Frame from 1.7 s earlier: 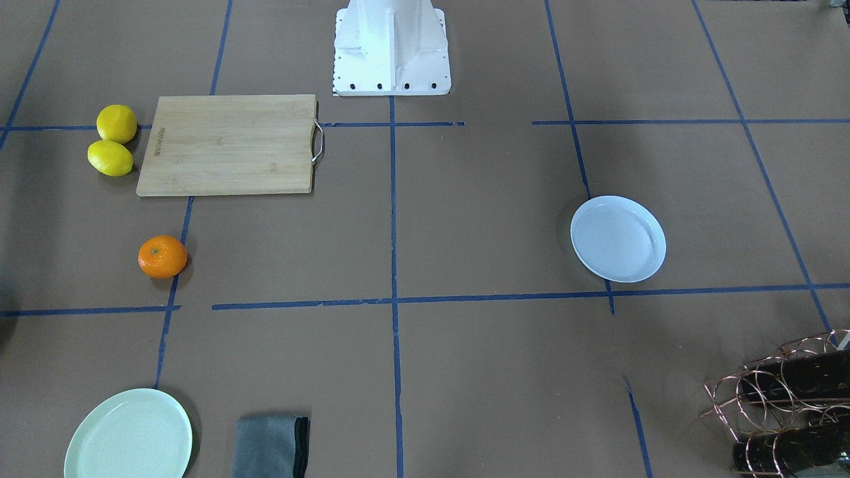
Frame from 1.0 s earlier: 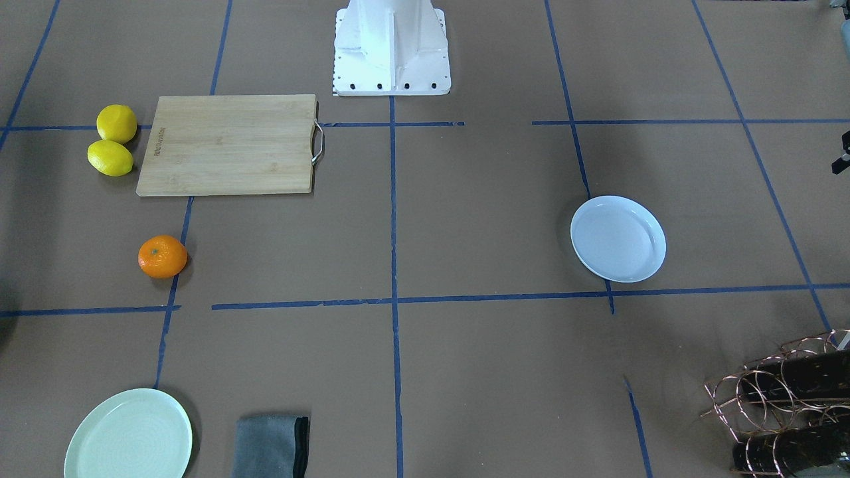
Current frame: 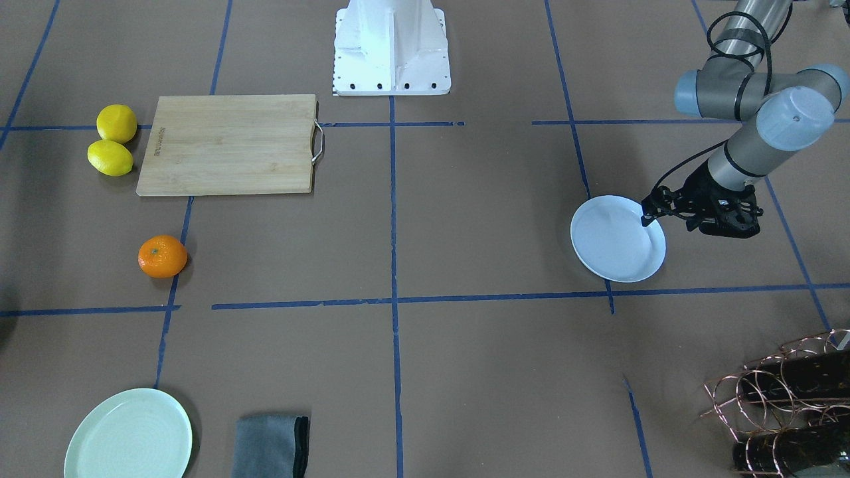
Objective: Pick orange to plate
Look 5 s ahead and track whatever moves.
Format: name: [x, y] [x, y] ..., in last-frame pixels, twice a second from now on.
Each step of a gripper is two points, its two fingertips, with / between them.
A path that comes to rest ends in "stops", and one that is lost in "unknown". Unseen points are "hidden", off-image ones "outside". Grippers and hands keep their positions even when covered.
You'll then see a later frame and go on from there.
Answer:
pale blue plate: [618, 239] [618, 239] [601, 239] [570, 238] [470, 232] [385, 227] stops
robot's left gripper: [686, 227]/[644, 221] [679, 237]/[642, 235] [652, 241]/[645, 240] [554, 230]/[553, 230] [438, 217]/[437, 217] [428, 223]/[427, 223] [438, 215]/[419, 213] [451, 208]/[413, 204] stops
robot's right gripper: outside outside outside outside outside [15, 201]/outside [104, 220]/[52, 234] [168, 243]/[116, 251] [176, 253]/[125, 260] [180, 255]/[129, 262] [184, 258]/[134, 266]

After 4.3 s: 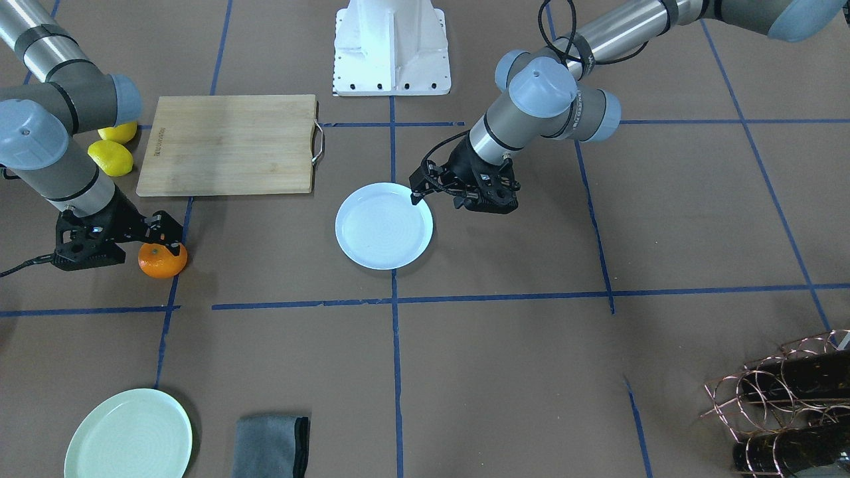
orange: [162, 256] [158, 257] [176, 254] [249, 241] [321, 228] [366, 221] [375, 223] [383, 225] stops
robot's left gripper: [453, 206]/[414, 201] [453, 206]/[414, 201] [453, 205]/[414, 201] [453, 203]/[412, 198] [459, 183]/[419, 173] [497, 174]/[457, 162] [506, 174]/[466, 162] [505, 173]/[466, 162] [543, 186]/[502, 170] [705, 202]/[660, 181] outside/[843, 164]
robot's right gripper: [179, 255]/[128, 262] [182, 256]/[131, 264] [185, 259]/[136, 267] [190, 259]/[150, 266] [314, 240]/[276, 246] [401, 222]/[365, 226] [406, 231]/[369, 232] [404, 217]/[359, 218] [270, 192]/[220, 194] [26, 209]/outside outside

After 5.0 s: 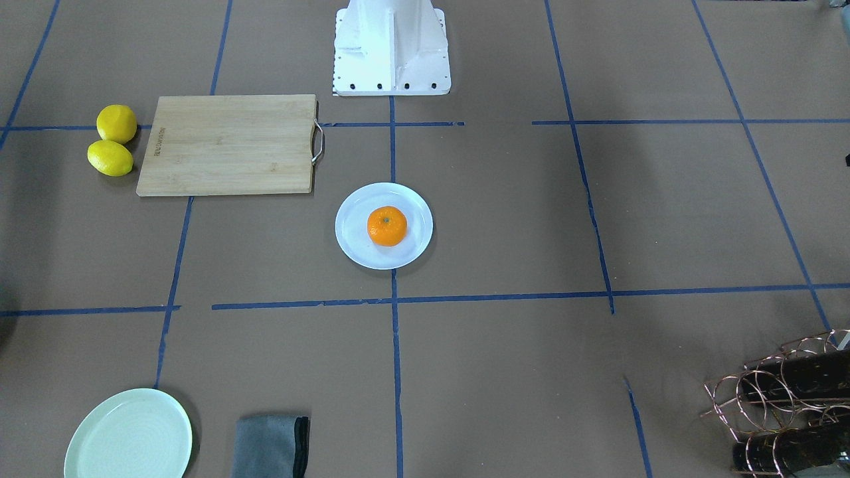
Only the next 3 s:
robot's left gripper: outside/[843, 164] outside outside outside outside outside outside

